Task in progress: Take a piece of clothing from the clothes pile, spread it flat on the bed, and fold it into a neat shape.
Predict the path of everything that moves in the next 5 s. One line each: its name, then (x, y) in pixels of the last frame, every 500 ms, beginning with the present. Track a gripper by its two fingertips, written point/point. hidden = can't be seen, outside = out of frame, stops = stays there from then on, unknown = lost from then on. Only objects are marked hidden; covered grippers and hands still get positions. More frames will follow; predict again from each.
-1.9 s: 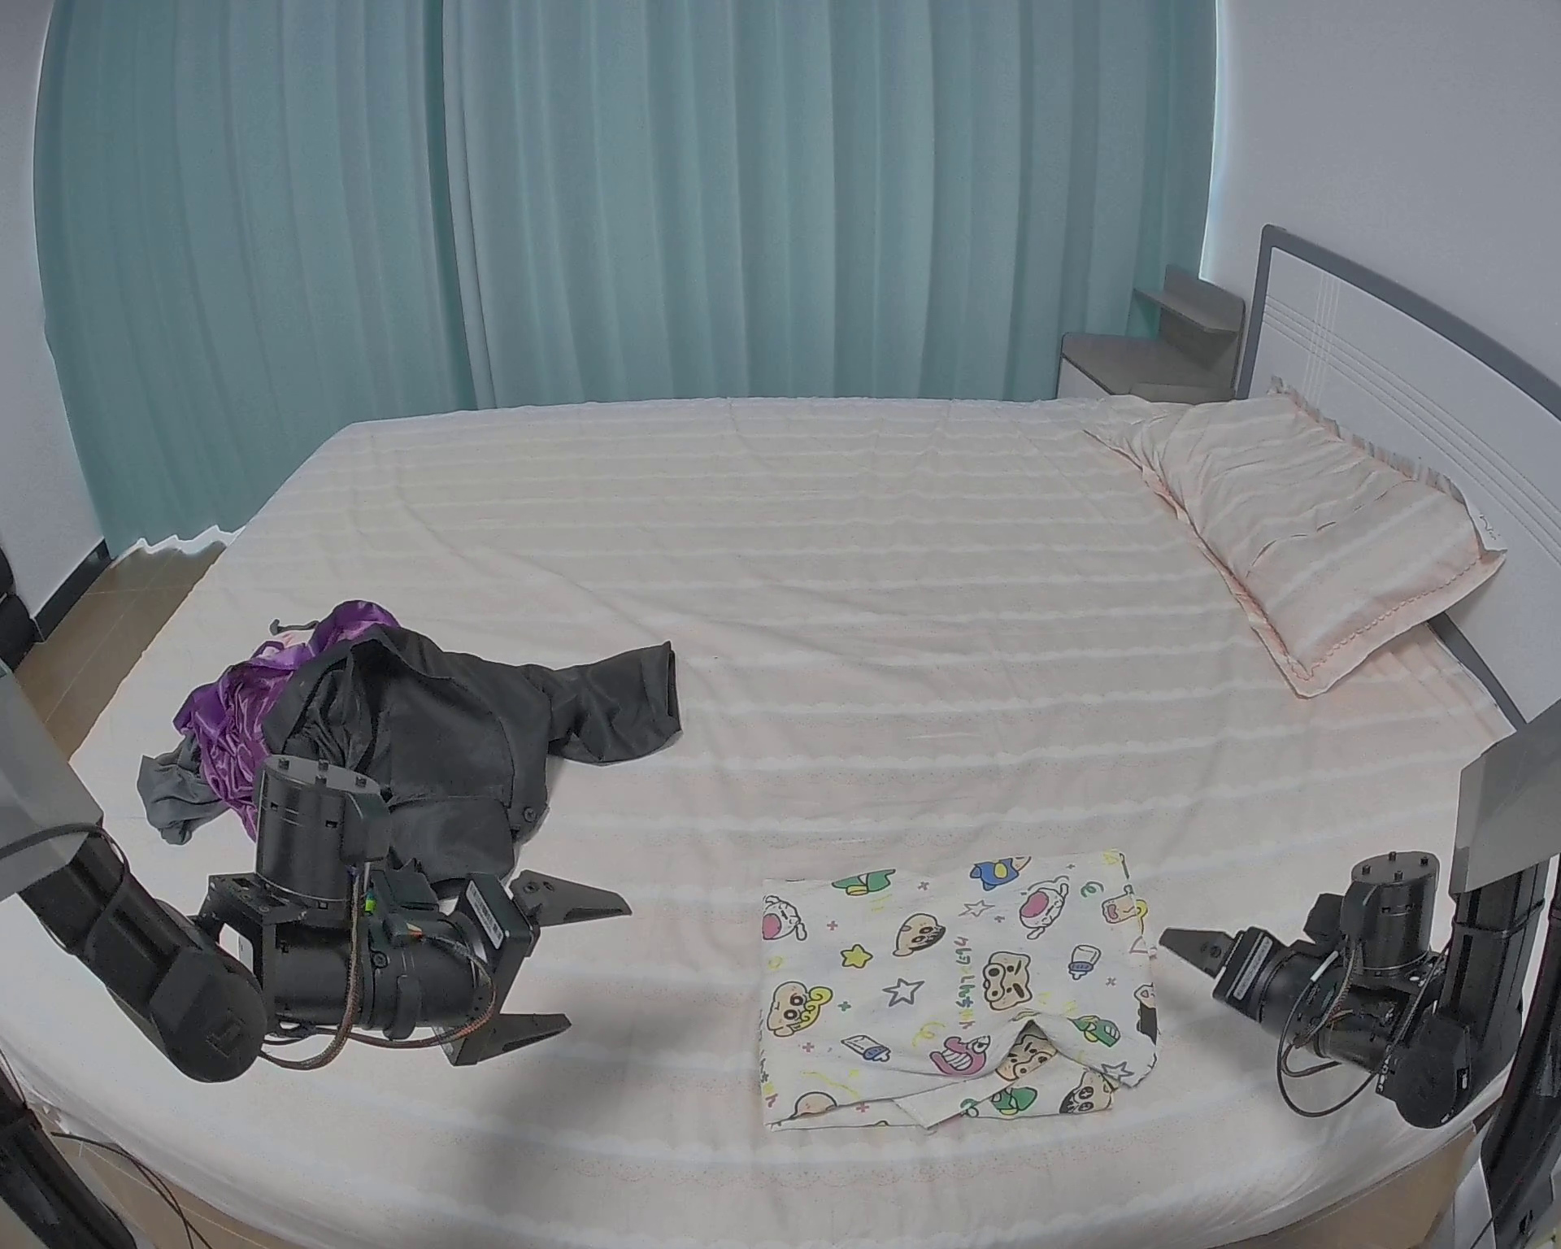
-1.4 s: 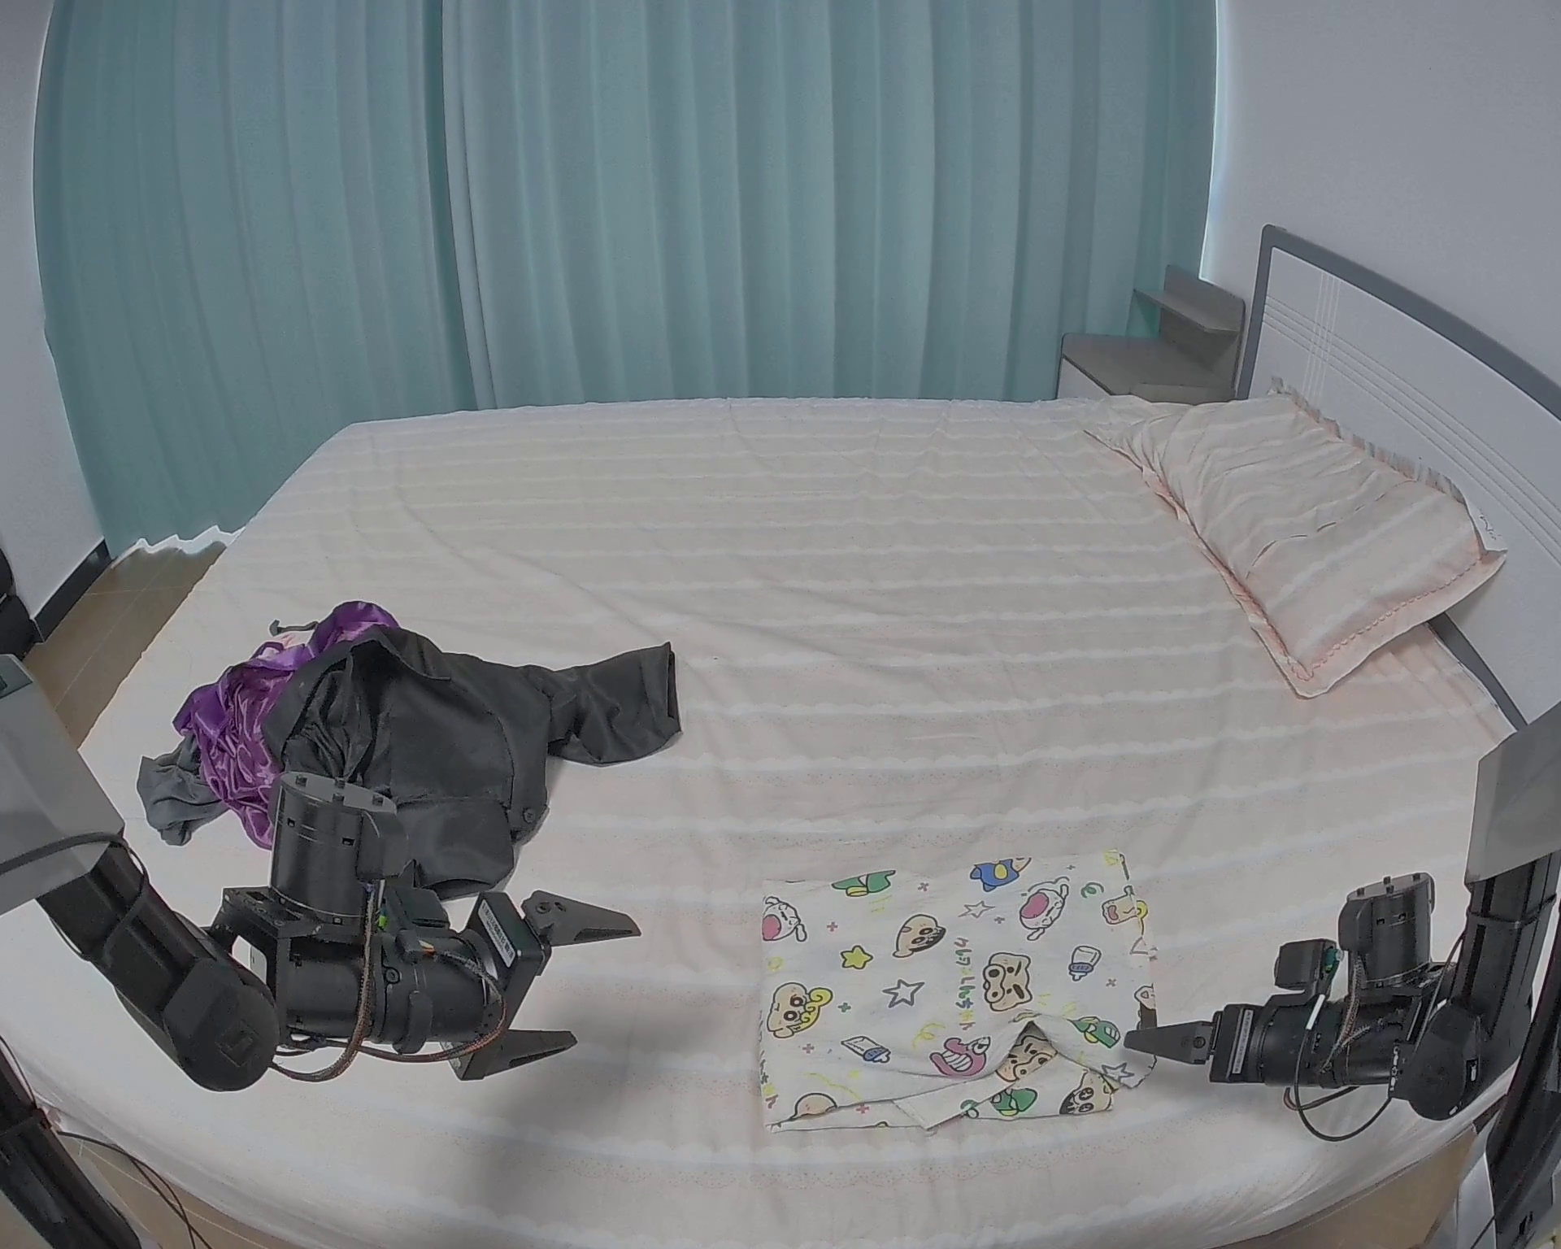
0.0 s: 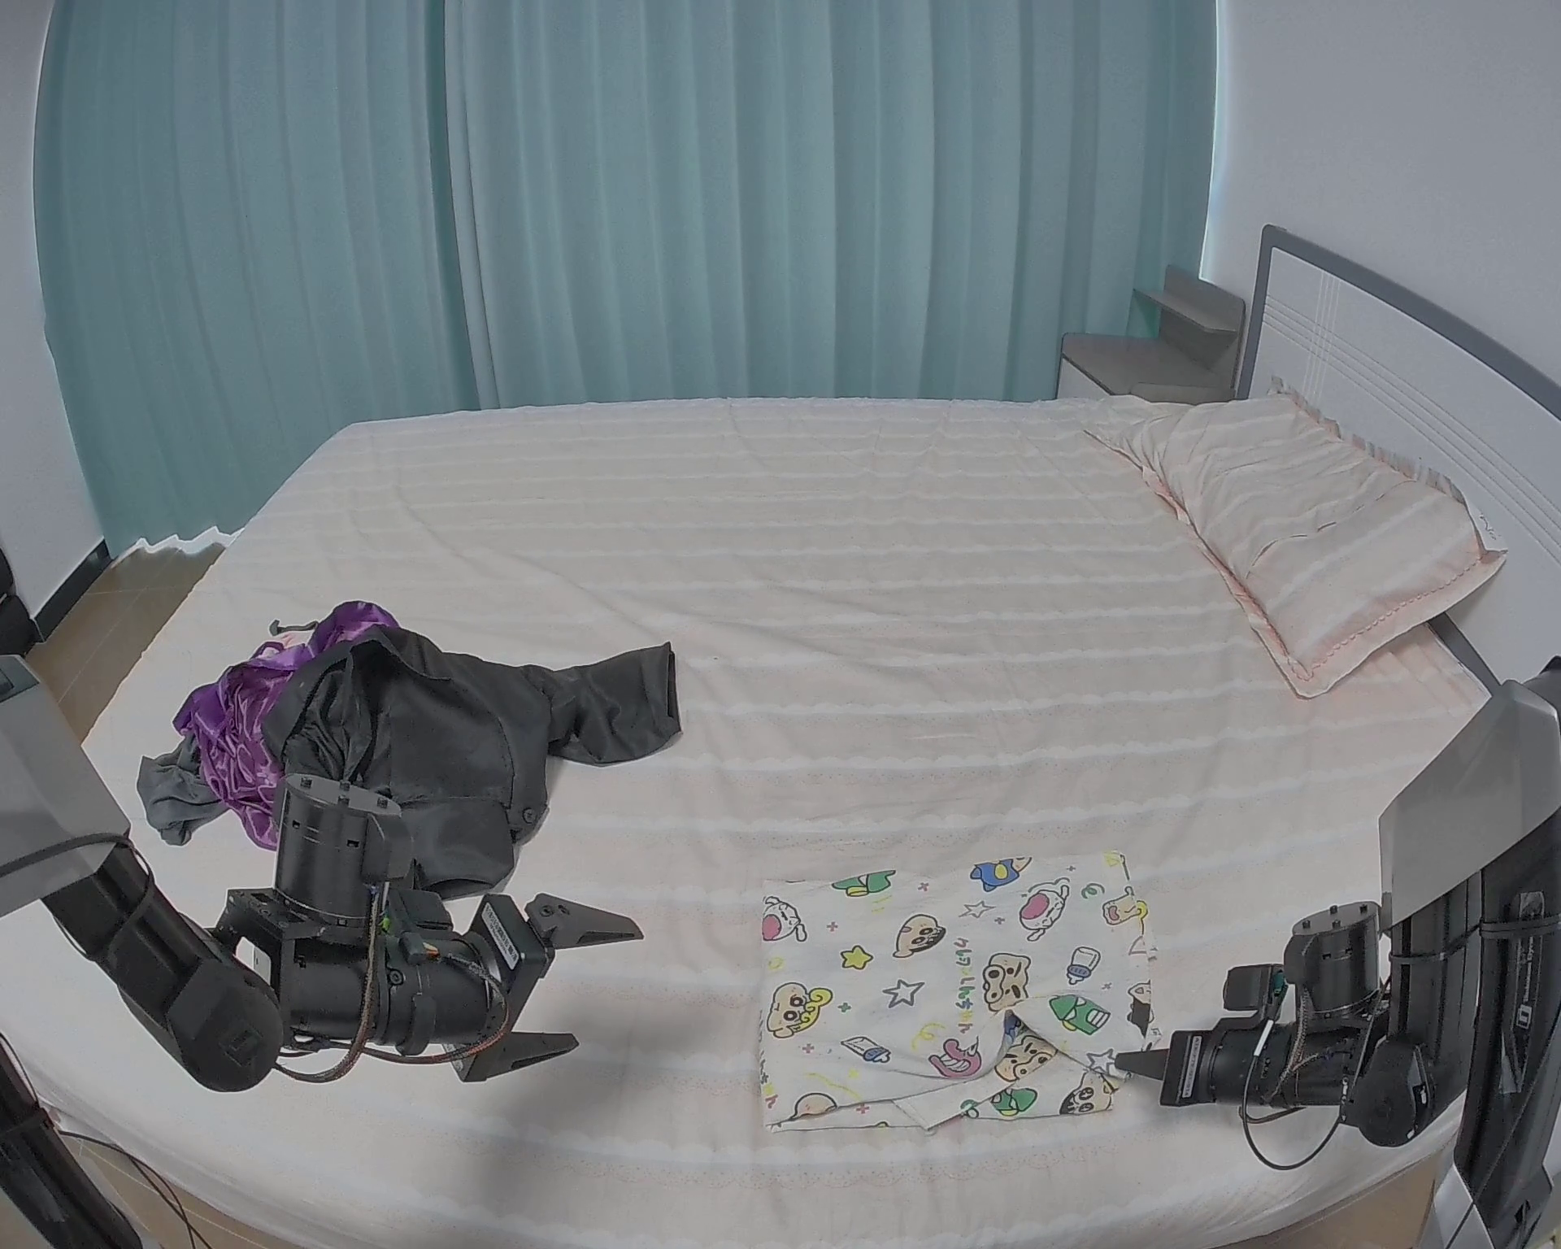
white cartoon-print garment: (959, 995) (962, 995) (968, 995) (971, 995) (971, 995) (971, 994) (971, 993) (974, 995) (976, 993) (968, 995) (928, 1004)
robot's left gripper: (575, 1036)/(636, 933) (576, 1037)/(638, 934) (580, 1042)/(646, 942) (581, 1042)/(647, 942) (581, 1042)/(647, 942) (583, 1040)/(649, 940) (583, 1039)/(649, 939) (584, 1040)/(651, 941) (584, 1040)/(651, 941) (583, 1041)/(653, 946) (589, 1052)/(666, 964)
robot's right gripper: (1121, 1060)/(1124, 1060) (1160, 1076)/(1164, 1075) (1183, 1063)/(1186, 1062) (1168, 1083)/(1221, 1071) (1179, 937)/(1245, 952) (1107, 843)/(1172, 871) (1076, 859)/(1132, 880) (1132, 861)/(1136, 863) (1131, 850)/(1167, 873) (1135, 893)/(1200, 923) (1129, 919)/(1192, 945)

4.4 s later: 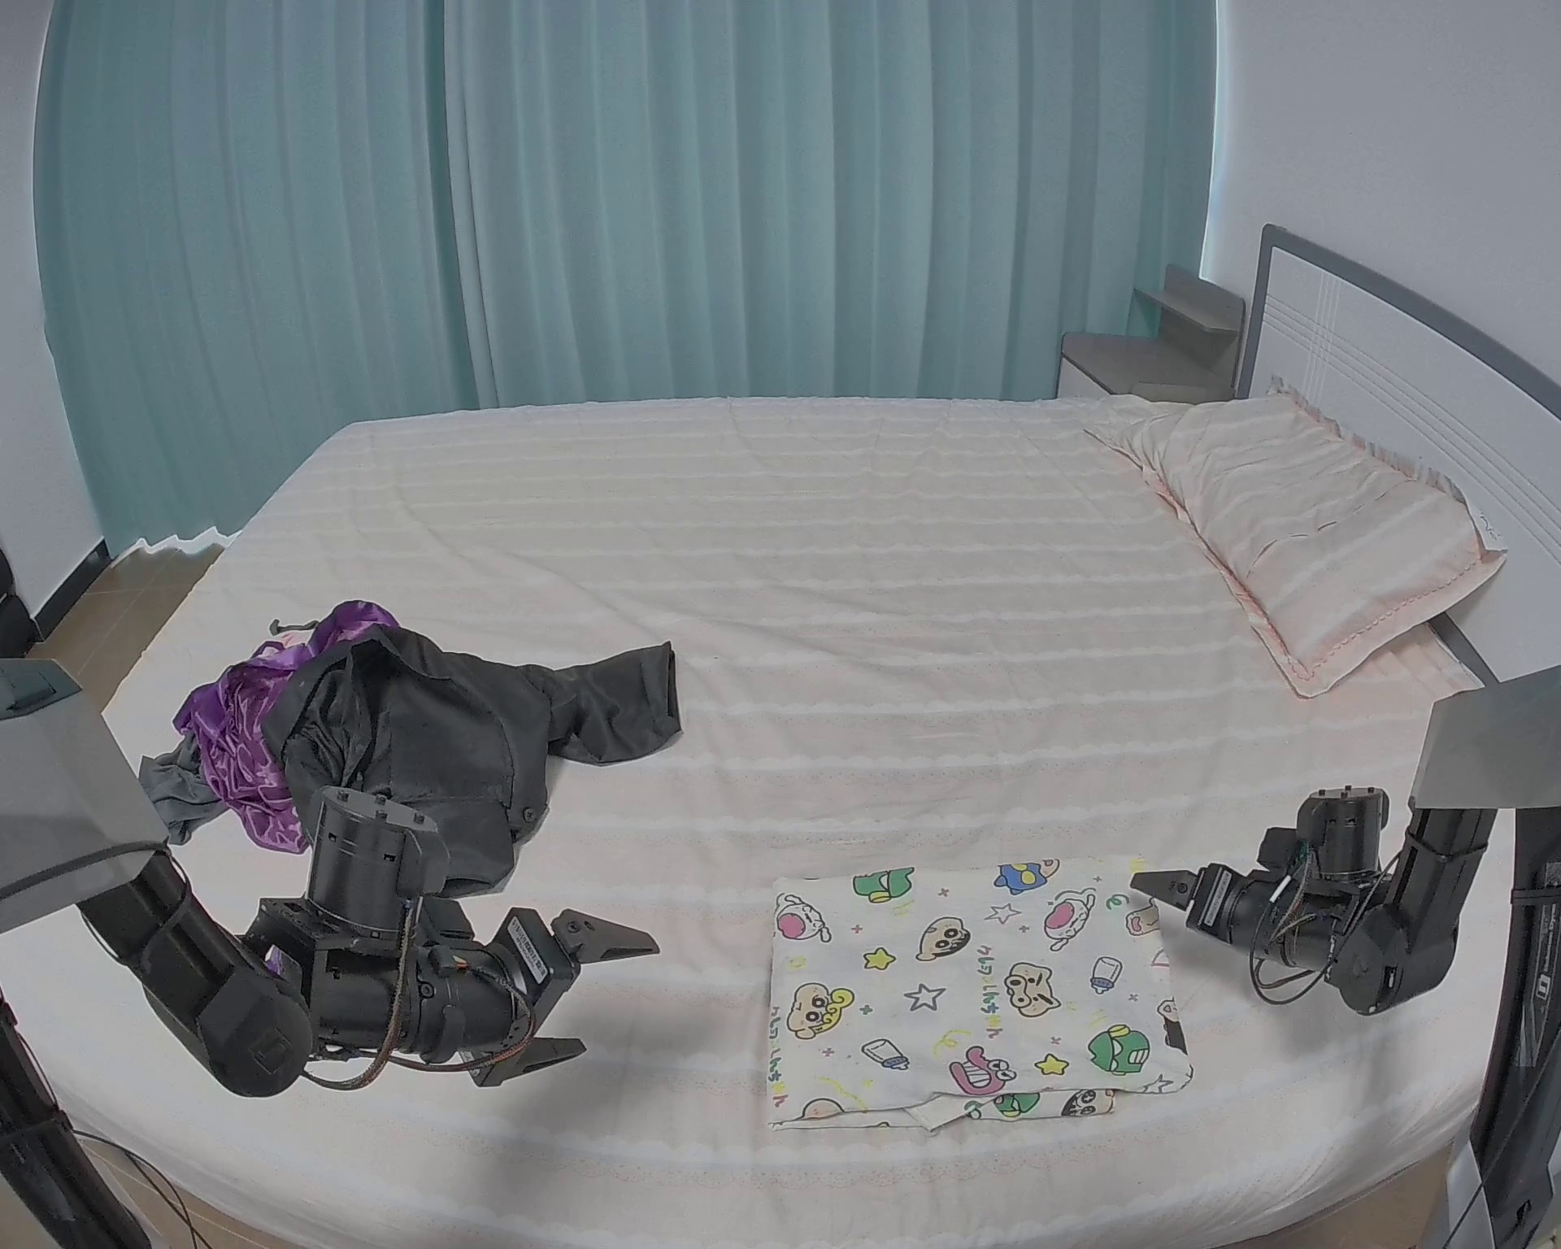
white cartoon-print garment: (976, 993) (936, 1002) (905, 1012) (905, 1015) (905, 1015) (902, 1017) (899, 1021) (896, 1024) (895, 1027) (893, 1025) (881, 1027)
robot's left gripper: (583, 1042)/(652, 948) (587, 1050)/(664, 961) (588, 1028)/(681, 960) (637, 1018)/(745, 989) (674, 1006)/(782, 984) (704, 1002)/(792, 983) (739, 1002)/(747, 1000) (725, 1006)/(733, 1004) stops
robot's right gripper: (1138, 881)/(1201, 914) (1130, 916)/(1193, 943) (1089, 961)/(1154, 979) (1052, 979)/(1120, 992) (1027, 985)/(1096, 994) (1005, 987)/(1078, 992) (1038, 994)/(1042, 995) stops

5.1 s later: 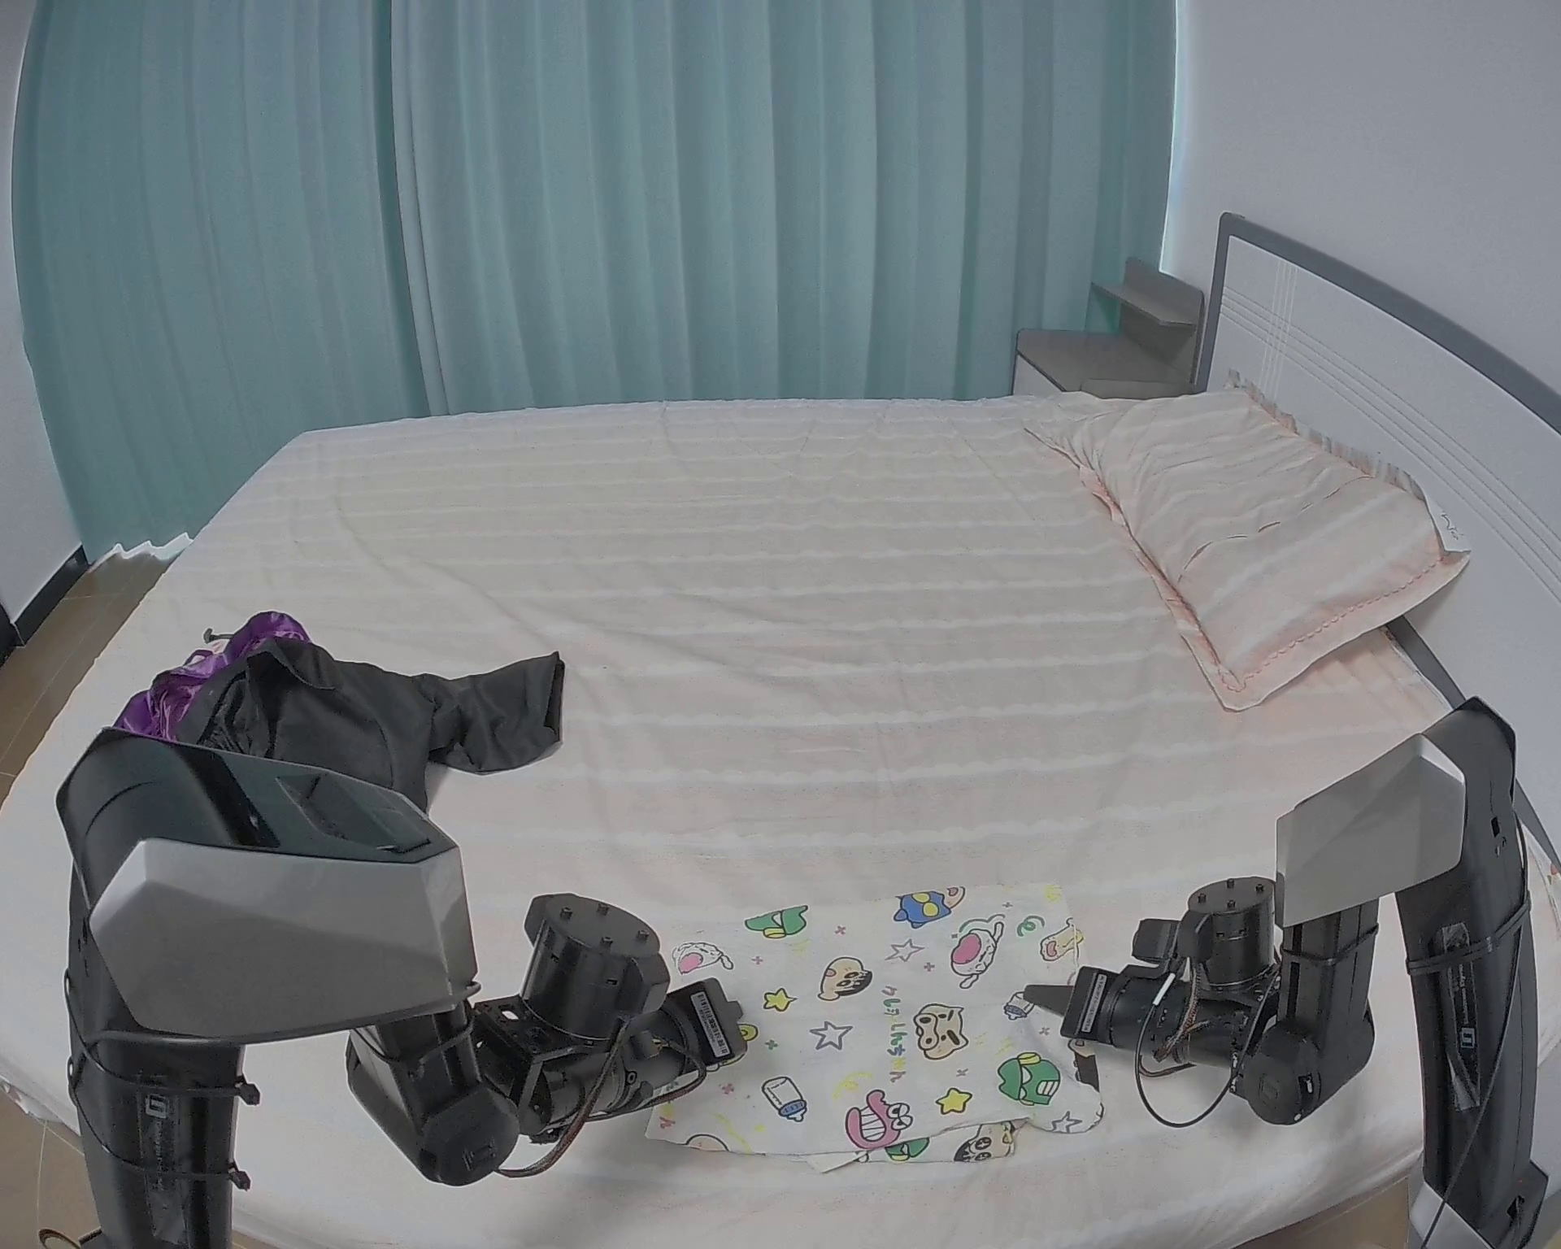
white cartoon-print garment: (878, 1027) (873, 1027) (876, 1027) (877, 1029) (878, 1028) (874, 1031) (873, 1032) (876, 1018) (881, 1001) (885, 984) (884, 981)
robot's left gripper: (719, 1007)/(727, 1004) (711, 1005)/(719, 1002) (715, 1007)/(722, 1004) (717, 1006)/(725, 1003) (720, 1005)/(727, 1002) (663, 1027)/(758, 990) (631, 1034)/(720, 975) (631, 1029)/(717, 970) stops
robot's right gripper: (1037, 986)/(1042, 988) (1037, 979)/(1041, 980) (1036, 977)/(1040, 978) (1033, 977)/(1038, 978) (1034, 976)/(1038, 977) (1008, 965)/(1072, 984) (1055, 996)/(1122, 1017) (1059, 1035)/(1125, 1050) (1037, 1020)/(1092, 1031) (1097, 1052)/(1100, 1052) (1101, 1068)/(1117, 1068)

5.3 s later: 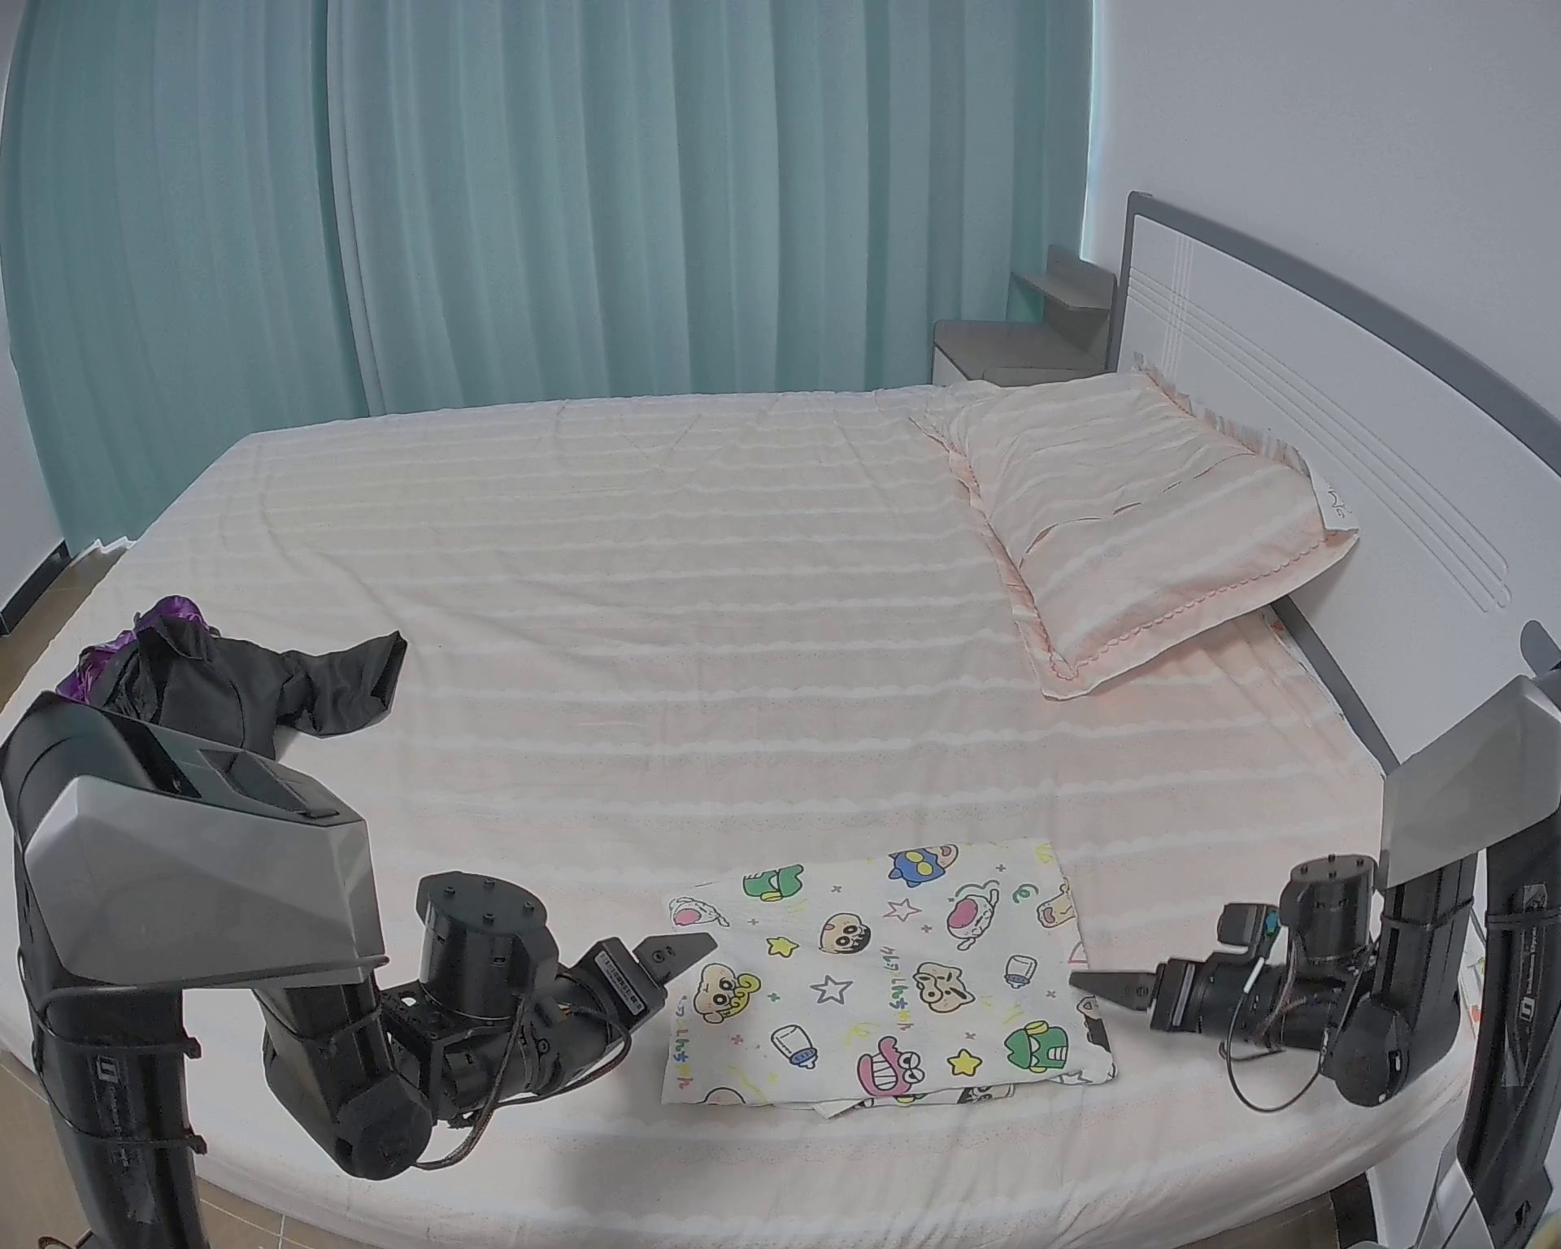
robot's left gripper: (629, 1011)/(707, 942) (622, 981)/(686, 901) (621, 974)/(683, 893) (623, 971)/(686, 891) (647, 953)/(716, 879) (737, 914)/(812, 844) (737, 947)/(831, 902) (735, 962)/(828, 917) (654, 845)/(719, 763) (543, 782)/(611, 692) (399, 776)/(487, 698)
robot's right gripper: (1076, 979)/(1143, 987) (1042, 803)/(1104, 836) (1014, 820)/(1063, 845) (1060, 814)/(1062, 816) (1039, 791)/(1092, 830) (1045, 793)/(1101, 835) (1047, 800)/(1104, 842) (1049, 793)/(1105, 835) (1092, 732)/(1151, 783) (1163, 729)/(1226, 785) (1258, 774)/(1320, 824)

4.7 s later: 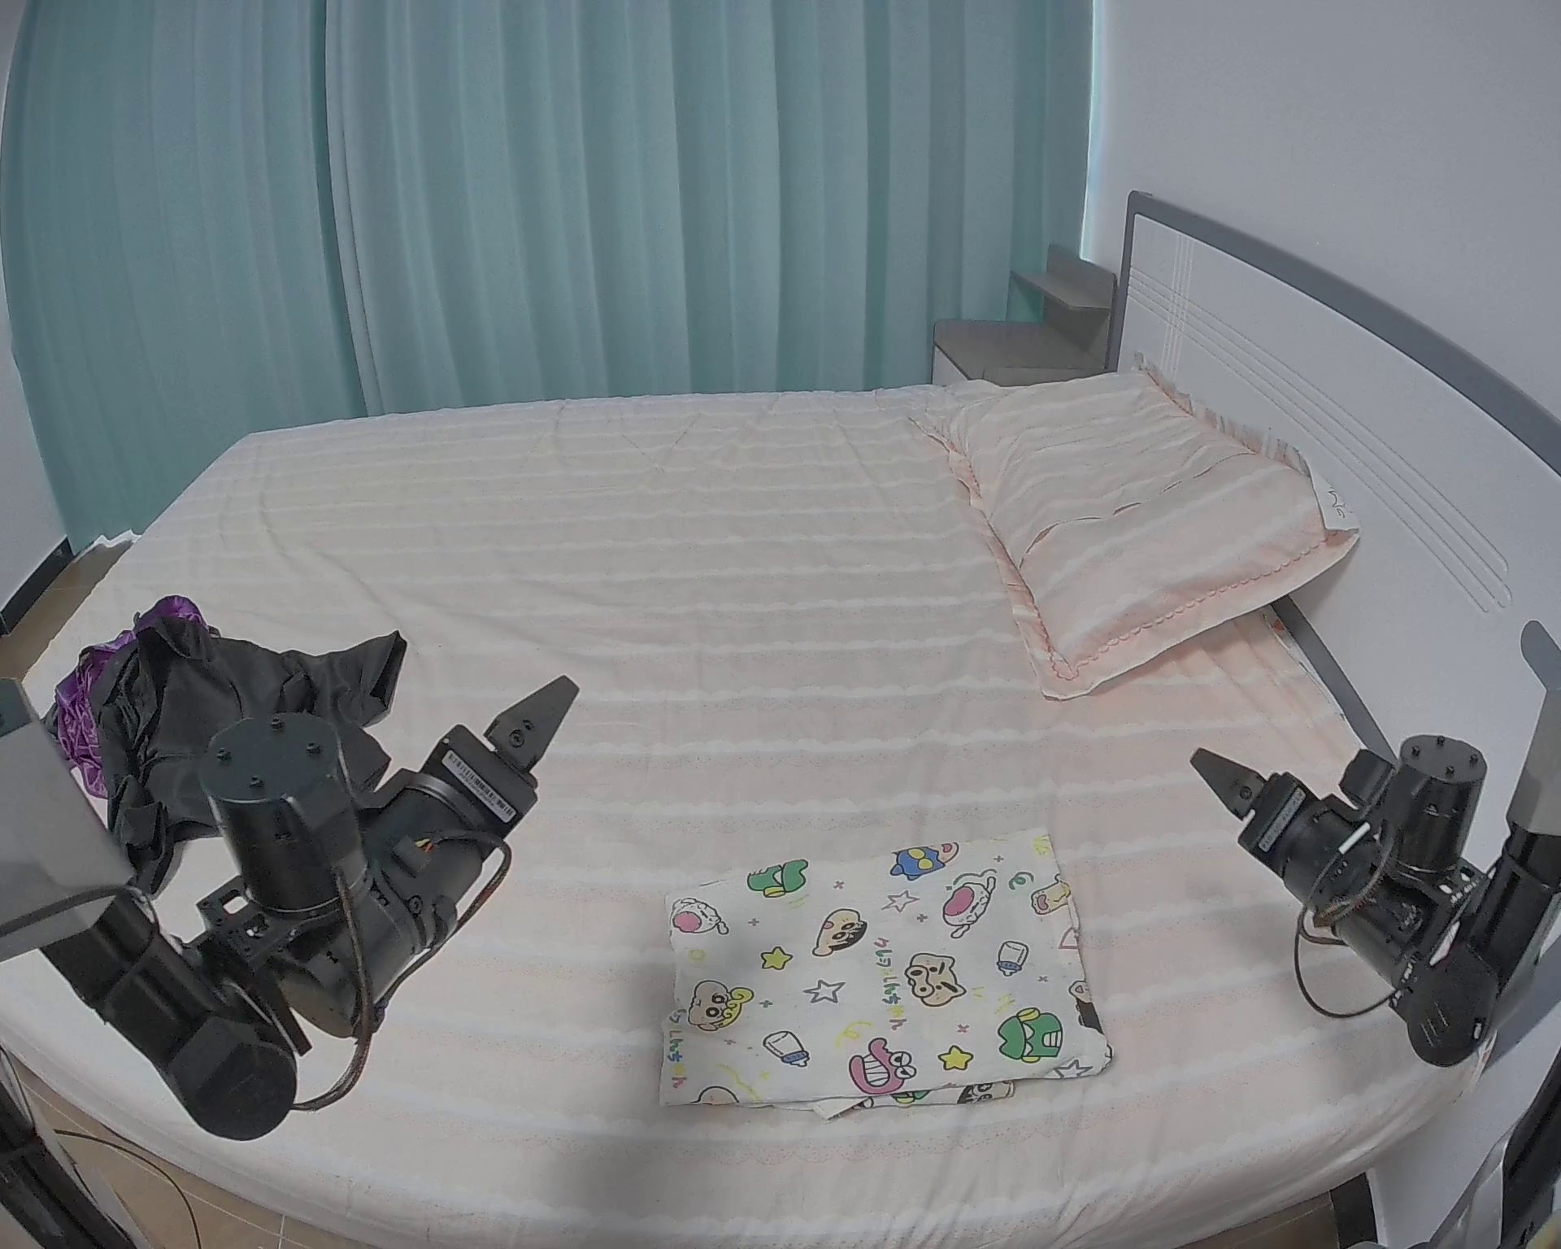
robot's left gripper: (491, 780)/(564, 690) (342, 801)/(439, 736) (199, 894)/(296, 856) (74, 933)/(147, 905) (6, 998)/(85, 997) (14, 1058)/(100, 1064) (3, 1062)/(94, 1067) outside/(91, 1071) (74, 1040)/(186, 1102) stops
robot's right gripper: (1200, 758)/(1263, 813) (1306, 762)/(1365, 814) (1375, 860)/(1434, 889) (1435, 952)/(1498, 933) (1441, 1040)/(1515, 991) (1470, 1041)/(1559, 980) (1480, 1036)/outside (1474, 1041)/(1559, 981) (1440, 1094)/(1532, 988) (1465, 1053)/(1551, 991) (1460, 1059)/(1545, 995)

